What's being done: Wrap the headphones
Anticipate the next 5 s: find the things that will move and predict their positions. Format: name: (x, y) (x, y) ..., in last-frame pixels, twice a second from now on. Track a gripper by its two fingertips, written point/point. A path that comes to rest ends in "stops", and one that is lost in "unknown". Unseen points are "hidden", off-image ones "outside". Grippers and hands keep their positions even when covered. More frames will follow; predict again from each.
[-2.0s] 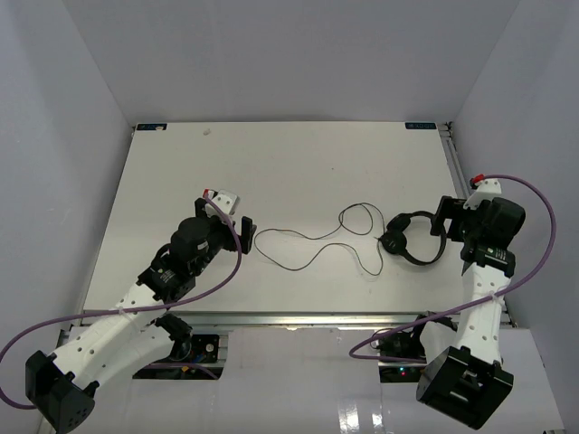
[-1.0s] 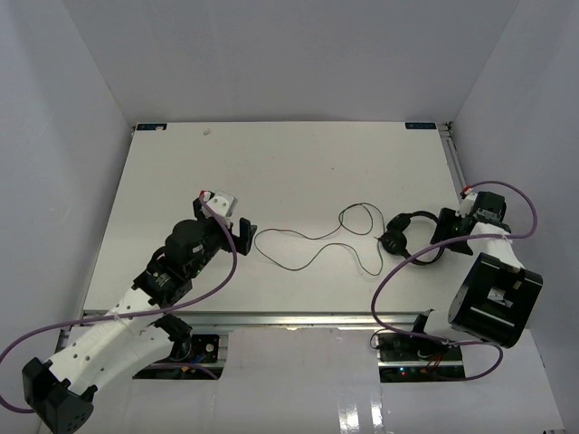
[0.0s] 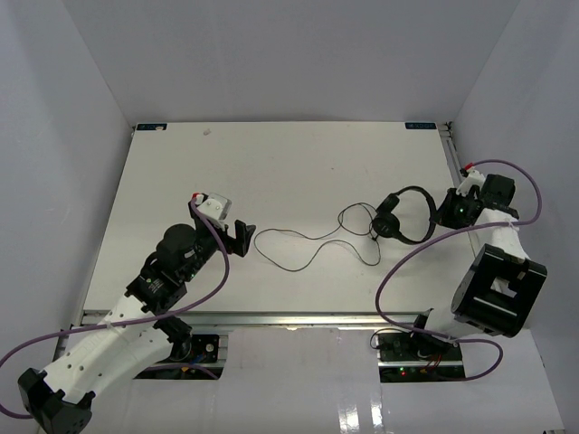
black wired headphones: (404, 215) (386, 209) (379, 193) (377, 175) (380, 169) (384, 165) (387, 161) (390, 156) (398, 152) (390, 182) (365, 207)
robot's left gripper: (226, 211)/(254, 225) (229, 212)/(256, 227) (280, 239)/(289, 269) (315, 229)/(327, 260) (311, 226)/(323, 249) (311, 246)/(316, 257) (319, 244)/(323, 250) (331, 250)/(331, 250) (359, 237)/(359, 237) (353, 245)/(353, 245) (339, 218)/(339, 218)
robot's right gripper: (430, 218)/(431, 218) (412, 205)/(413, 205) (404, 172)/(405, 172) (400, 164)/(400, 164) (403, 161)/(403, 161) (405, 158)/(405, 158) (407, 156)/(407, 157) (412, 151)/(412, 151) (431, 157)/(431, 158) (423, 181)/(423, 182) (392, 192)/(392, 192)

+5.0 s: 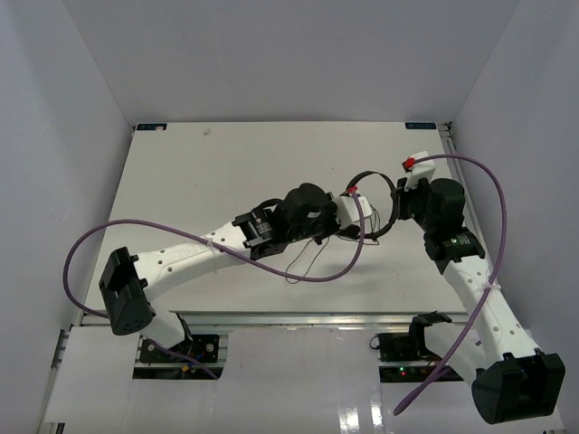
black wired headphones: (365, 207) (351, 238) (347, 226) (352, 208) (359, 190) (368, 175) (376, 166) (387, 158) (393, 151) (398, 145) (404, 151)
robot's left gripper: (339, 218)/(339, 218) (317, 200)/(317, 200) (315, 203)/(315, 203) (327, 200)/(327, 200) (339, 198)/(340, 199) (344, 208)/(348, 215) (340, 218)/(344, 225) (339, 225)/(343, 232) (334, 240)/(335, 241) (354, 246)/(354, 246) (363, 259)/(363, 259)
robot's right gripper: (392, 192)/(392, 192) (370, 214)/(370, 214) (364, 199)/(364, 199) (370, 190)/(370, 190) (373, 177)/(373, 177) (377, 170)/(377, 170) (386, 163)/(386, 164) (396, 157)/(397, 157) (401, 154)/(401, 154) (419, 145)/(419, 145) (436, 156)/(436, 156)

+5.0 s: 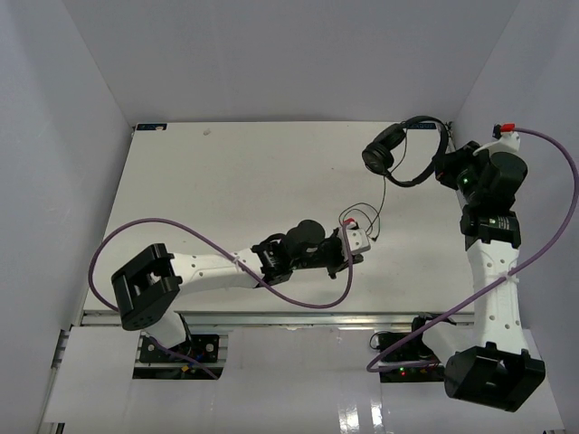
black wired headphones: (404, 151) (387, 177) (383, 207) (366, 231) (357, 226) (357, 216) (367, 193) (375, 179) (381, 171) (383, 169) (383, 166)
robot's left gripper: (363, 259)/(363, 259) (370, 247)/(370, 247) (355, 224)/(355, 224) (340, 201)/(340, 201) (327, 205)/(327, 205) (328, 199)/(330, 204) (332, 206)/(336, 215) (338, 211)/(344, 223) (343, 218)/(351, 233) (358, 223)/(367, 238) (375, 216)/(377, 218)
robot's right gripper: (436, 156)/(436, 156) (423, 174)/(423, 174) (409, 191)/(410, 191) (388, 206)/(388, 206) (376, 201)/(376, 200) (376, 196)/(377, 196) (381, 181)/(381, 181) (387, 166)/(387, 166) (390, 163)/(390, 163) stops

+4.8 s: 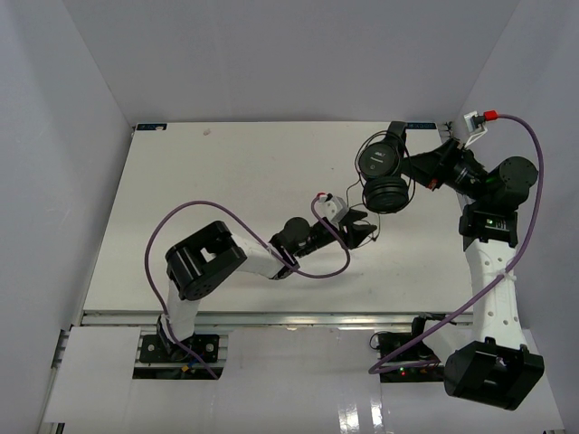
black wired headphones: (384, 169) (383, 162) (386, 156) (396, 159) (400, 176) (400, 199) (392, 225) (378, 243) (369, 250) (369, 243) (374, 216)
robot's left gripper: (368, 214)/(376, 226) (380, 228)/(380, 228) (372, 260)/(372, 260) (374, 283)/(374, 283) (380, 290)/(380, 290) (383, 260)/(383, 260) (363, 233)/(363, 233) (337, 227)/(337, 228) (336, 212)/(339, 218) (335, 225)/(340, 236) (343, 235)/(347, 245)
robot's right gripper: (391, 161)/(391, 161) (394, 158)/(394, 158) (412, 151)/(413, 151) (432, 155)/(432, 155) (440, 172)/(441, 172) (434, 190)/(435, 190) (420, 205)/(420, 204) (399, 217)/(399, 217) (384, 223)/(384, 223) (379, 218)/(379, 217) (386, 192)/(386, 192)

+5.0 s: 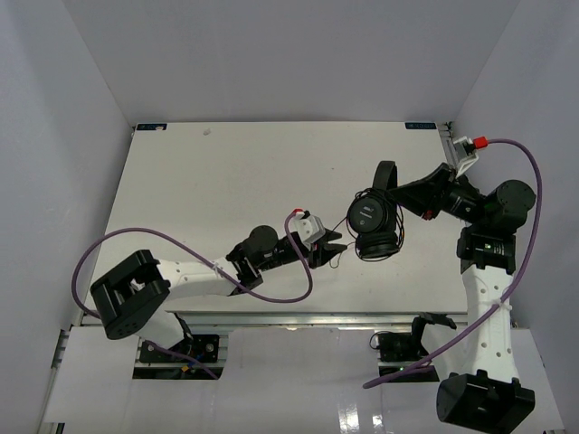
black wired headphones: (375, 214) (378, 197) (382, 180) (385, 169) (385, 175) (385, 180) (385, 182) stops
robot's left gripper: (343, 236)/(347, 247) (345, 254)/(347, 258) (356, 256)/(359, 263) (321, 244)/(336, 265) (351, 214)/(368, 236) (350, 200)/(369, 217) (339, 239)/(351, 263) (353, 210)/(368, 233) (349, 217)/(364, 238) (320, 187)/(345, 199) (281, 184)/(308, 188)
robot's right gripper: (386, 191)/(386, 191) (396, 168)/(396, 168) (401, 162)/(401, 162) (402, 161)/(402, 161) (402, 163)/(402, 163) (400, 168)/(400, 168) stops

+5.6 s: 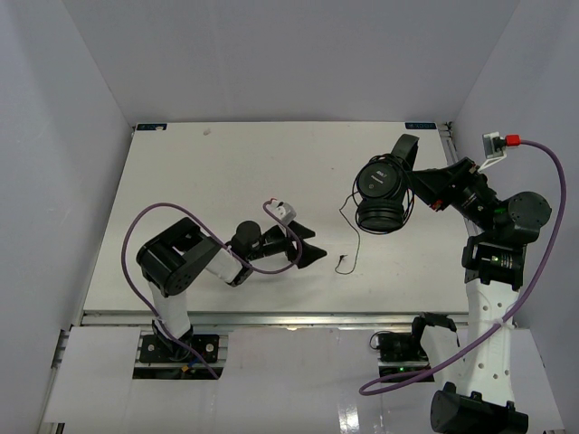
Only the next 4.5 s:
black wired headphones: (384, 185) (384, 185) (384, 185) (384, 185) (384, 186) (383, 187) (381, 188) (392, 173) (401, 166) (408, 165)
robot's left gripper: (316, 234)/(327, 251) (332, 234)/(336, 253) (353, 221)/(362, 243) (368, 222)/(375, 239) (369, 225)/(375, 238) (374, 232)/(375, 232) (365, 252)/(365, 252) (369, 272)/(369, 272) (378, 284)/(378, 284) (386, 305)/(386, 305)
robot's right gripper: (399, 172)/(399, 172) (399, 172)/(399, 172) (399, 173)/(399, 173) (398, 174)/(398, 174) (398, 174)/(398, 174) (398, 174)/(398, 174) (399, 175)/(399, 175) (423, 164)/(423, 164) (434, 165)/(434, 165) (444, 171)/(445, 171)

